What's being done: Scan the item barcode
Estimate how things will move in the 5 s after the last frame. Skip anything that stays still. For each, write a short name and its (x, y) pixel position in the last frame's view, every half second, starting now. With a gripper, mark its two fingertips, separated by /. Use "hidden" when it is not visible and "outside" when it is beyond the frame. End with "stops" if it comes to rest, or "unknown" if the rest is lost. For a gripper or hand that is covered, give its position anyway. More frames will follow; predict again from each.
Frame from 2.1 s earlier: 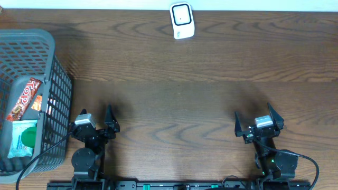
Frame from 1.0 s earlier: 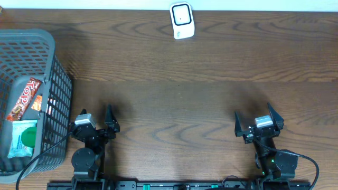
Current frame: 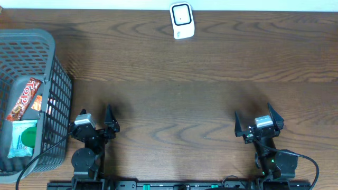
robot's left gripper: (85, 110)/(108, 105) (87, 112)/(110, 108) (83, 105)/(108, 101) (86, 107)/(109, 103) (81, 108)/(106, 104) (83, 109)/(108, 106) (94, 105)/(117, 104) (99, 84)/(124, 84) (98, 89)/(124, 93) (64, 84)/(95, 78) (27, 97)/(57, 79)

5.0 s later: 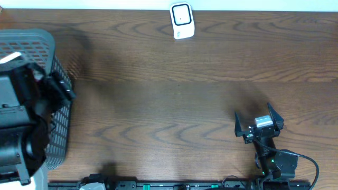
robot's left gripper: (27, 97)/(57, 79) (13, 112)/(37, 87) (20, 108)/(44, 85) (18, 109)/(40, 86) (21, 104)/(43, 82) (8, 129)/(21, 104) (23, 147)/(29, 122) (30, 146)/(36, 121) (32, 146)/(37, 121) (24, 149)/(28, 122) (29, 149)/(34, 123)

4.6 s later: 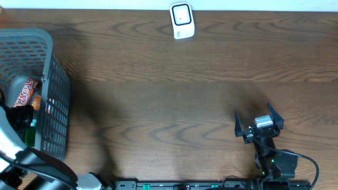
green-lidded jar: (32, 136) hidden hidden hidden (15, 106) (66, 82) (134, 87) (167, 94) (172, 97) (174, 99) (174, 99)
robot's left gripper: (25, 149)/(29, 122) (31, 149)/(36, 124) (35, 149)/(41, 127) (37, 147)/(42, 130) (6, 115)/(8, 92) (54, 89)/(59, 67) (126, 90)/(143, 76) (161, 96)/(173, 85) (168, 103)/(181, 92) (163, 104)/(183, 93) (58, 47)/(91, 25)

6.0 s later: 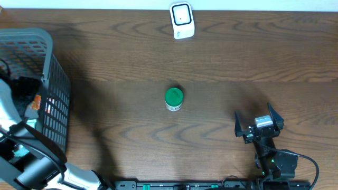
small orange box: (42, 105) hidden hidden hidden (130, 64) hidden hidden (208, 108) stops
robot's left gripper: (27, 116)/(37, 91) (41, 117)/(50, 94) (38, 120)/(42, 108) (51, 76)/(57, 61) (182, 83)/(193, 72) (201, 105)/(210, 95) (207, 113)/(219, 100) (201, 72)/(226, 58) (12, 86)/(31, 51) (8, 136)/(14, 107) (21, 137)/(32, 115)

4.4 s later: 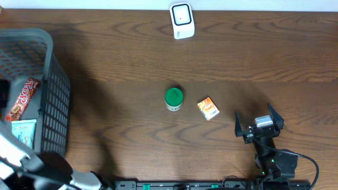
light blue wipes packet: (22, 138) (22, 138) (22, 138) (20, 142) (16, 150) (11, 158) hidden hidden hidden hidden (196, 56)
red candy bar: (23, 100) (23, 100) (23, 100) (22, 101) (21, 103) (20, 106) stops
grey plastic basket: (28, 103) (28, 103) (28, 103) (27, 104) (26, 107) (24, 110) stops
robot's left gripper: (1, 133)/(5, 101) (21, 139)/(31, 116) (22, 134)/(35, 114) (18, 143)/(34, 127) (10, 160)/(25, 143) (23, 156)/(24, 155) (13, 142)/(13, 141) (15, 106)/(15, 105) (87, 72)/(88, 71) (175, 80)/(176, 80) (197, 60)/(198, 60)

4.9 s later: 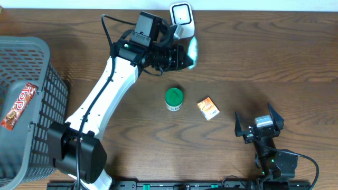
green-lidded jar: (174, 99) (174, 99) (171, 99) (167, 100) stops
light blue wipes packet: (192, 53) (210, 73) (215, 89) (210, 89) stops
red candy bar: (20, 107) (20, 107) (20, 107) (20, 107) hidden (20, 107) (20, 107) (20, 107) (20, 107) (20, 107) (23, 100)
robot's left gripper: (192, 61)/(193, 60) (208, 78)/(208, 78) (212, 94)/(220, 89) (190, 73)/(206, 65) (81, 53)/(111, 37) outside outside/(11, 86) (5, 95)/(34, 87) outside/(24, 93) (9, 105)/(30, 99) (27, 97)/(28, 96)

